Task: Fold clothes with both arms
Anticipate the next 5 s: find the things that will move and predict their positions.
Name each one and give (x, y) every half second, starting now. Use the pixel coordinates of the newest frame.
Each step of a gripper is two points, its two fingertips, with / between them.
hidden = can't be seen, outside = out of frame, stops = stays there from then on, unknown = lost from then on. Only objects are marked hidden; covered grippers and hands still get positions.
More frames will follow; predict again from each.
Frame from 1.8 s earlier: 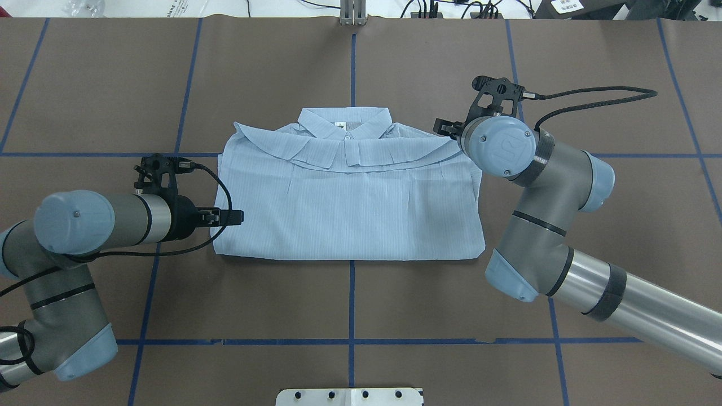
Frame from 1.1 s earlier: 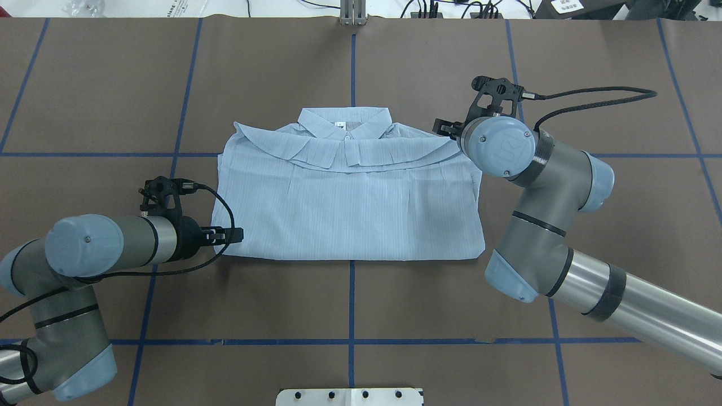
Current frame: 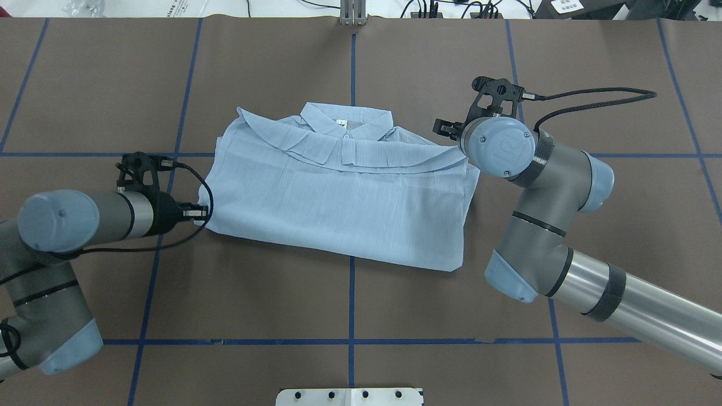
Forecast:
light blue shirt: (341, 188) (302, 173) (280, 159) (275, 149) stops
robot's left gripper: (201, 201)/(202, 201) (174, 104)/(174, 104) (200, 39)/(201, 39) (178, 34)/(203, 39) (166, 39)/(204, 48) (166, 42)/(205, 50) stops
robot's right gripper: (448, 129)/(488, 140) (442, 128)/(482, 140) (426, 129)/(466, 140) (399, 122)/(440, 135) (356, 114)/(390, 129) (358, 128)/(380, 138) (356, 136)/(377, 145) (353, 137)/(371, 144) (354, 138)/(371, 145) (356, 139)/(370, 144) (360, 140)/(361, 140)

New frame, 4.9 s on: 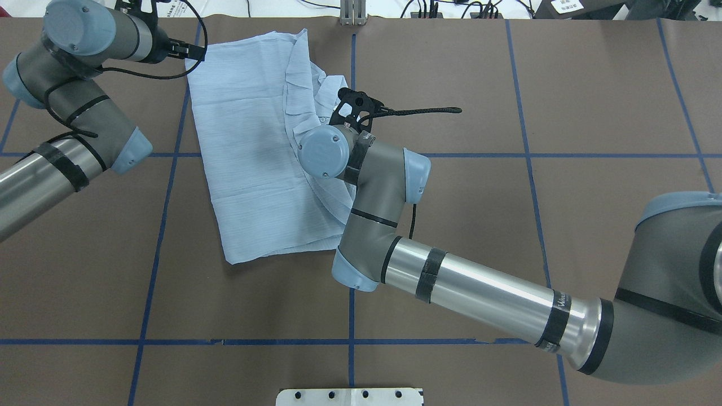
light blue shirt: (274, 148) (274, 148) (294, 158) (316, 169) (318, 170) stops
robot's left gripper: (163, 46)/(201, 55) (165, 46)/(203, 54) (168, 49)/(206, 58) (168, 51)/(206, 60) (169, 51)/(207, 60) (172, 57)/(209, 66) (174, 66)/(210, 75) (173, 70)/(209, 79) stops
robot's right gripper: (360, 140)/(361, 140) (356, 137)/(356, 137) (384, 166)/(385, 166) (409, 182)/(409, 182) (386, 166)/(406, 172) (334, 142)/(374, 151) (331, 152)/(368, 151) (332, 155)/(368, 152) (337, 160)/(373, 155) (354, 155)/(389, 146) (401, 156)/(436, 143)

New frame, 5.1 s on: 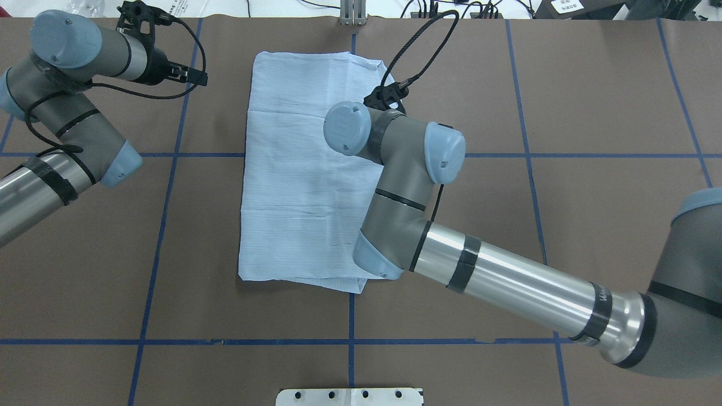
robot's left gripper: (171, 72)/(206, 81) (172, 71)/(207, 80) (180, 88)/(215, 93) (200, 172)/(234, 172) (215, 250)/(251, 245) (232, 266)/(266, 258) (235, 269)/(264, 262) (238, 275)/(265, 269) (247, 274)/(261, 272) (256, 273)/(257, 273) (257, 272)/(258, 272)
robot's right gripper: (409, 157)/(445, 143) (419, 149)/(460, 137) (403, 158)/(450, 162) (382, 189)/(426, 204) (384, 210)/(424, 227) (383, 214)/(423, 230) (382, 214)/(422, 230) (382, 214)/(422, 230) (381, 216)/(421, 232) (372, 243)/(410, 263) (356, 254)/(392, 282)

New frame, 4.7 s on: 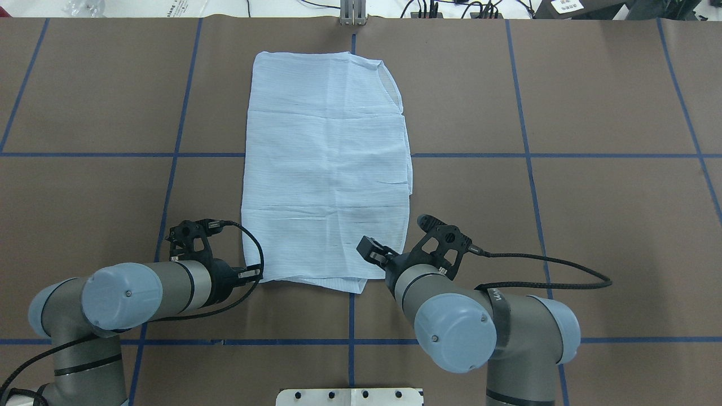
robot's left gripper: (257, 273)/(257, 273) (257, 272)/(258, 272) (257, 272)/(257, 272) (258, 272)/(259, 272) (267, 271)/(267, 271) (280, 271)/(280, 271) (290, 278)/(290, 278) stops
robot's right gripper: (368, 249)/(406, 272) (353, 256)/(388, 285) (344, 255)/(378, 283) (349, 245)/(384, 271) (362, 250)/(394, 272) (380, 254)/(414, 276) (376, 255)/(411, 277) (355, 252)/(388, 275) (354, 253)/(386, 276) (355, 259)/(385, 282) (354, 267)/(382, 289)

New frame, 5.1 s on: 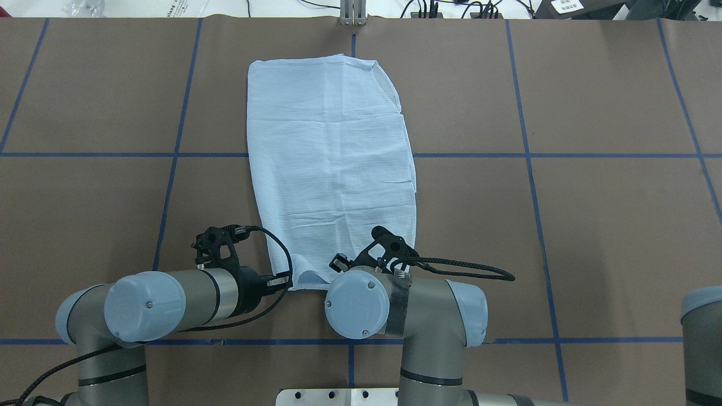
light blue shirt: (333, 173) (333, 173) (333, 173) (333, 173) (335, 184) (338, 207) (337, 221) (336, 207) (333, 196) (330, 186) (328, 179)
robot's left gripper: (287, 281)/(287, 281) (287, 281)/(287, 281) (287, 281)/(288, 281) (289, 281)/(289, 280) (296, 280)/(296, 280) (300, 301)/(301, 301) (288, 296)/(288, 296) (272, 204)/(273, 204) (253, 151)/(254, 150) (251, 124)/(252, 124) (244, 124)/(254, 123)
robot's right gripper: (354, 268)/(382, 290) (354, 273)/(381, 294) (365, 281)/(369, 284) (363, 276)/(364, 276) (379, 270)/(379, 270) (398, 300)/(399, 300) (399, 280)/(400, 281) (370, 200)/(370, 200) (350, 149)/(350, 149) (354, 122)/(355, 122) (347, 113)/(361, 118)

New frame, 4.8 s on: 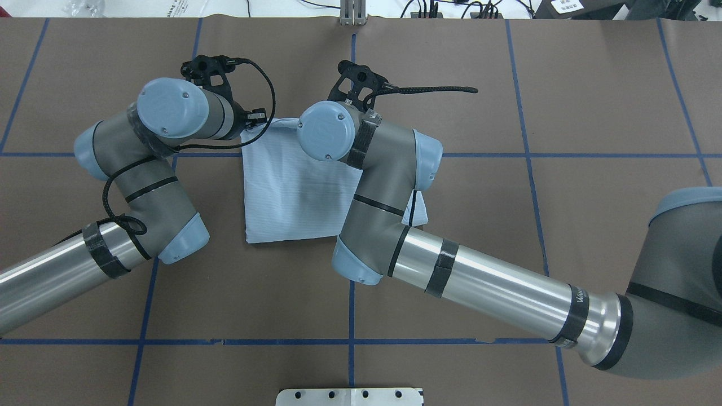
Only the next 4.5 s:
robot's left gripper: (249, 124)/(250, 124) (234, 120)/(265, 120) (220, 125)/(259, 129) (200, 127)/(239, 134) (68, 112)/(106, 133) outside outside outside outside outside
robot's right gripper: (354, 118)/(359, 120) (334, 105)/(365, 116) (357, 127)/(396, 139) (417, 142)/(461, 147) (562, 104)/(609, 96) outside outside outside outside outside

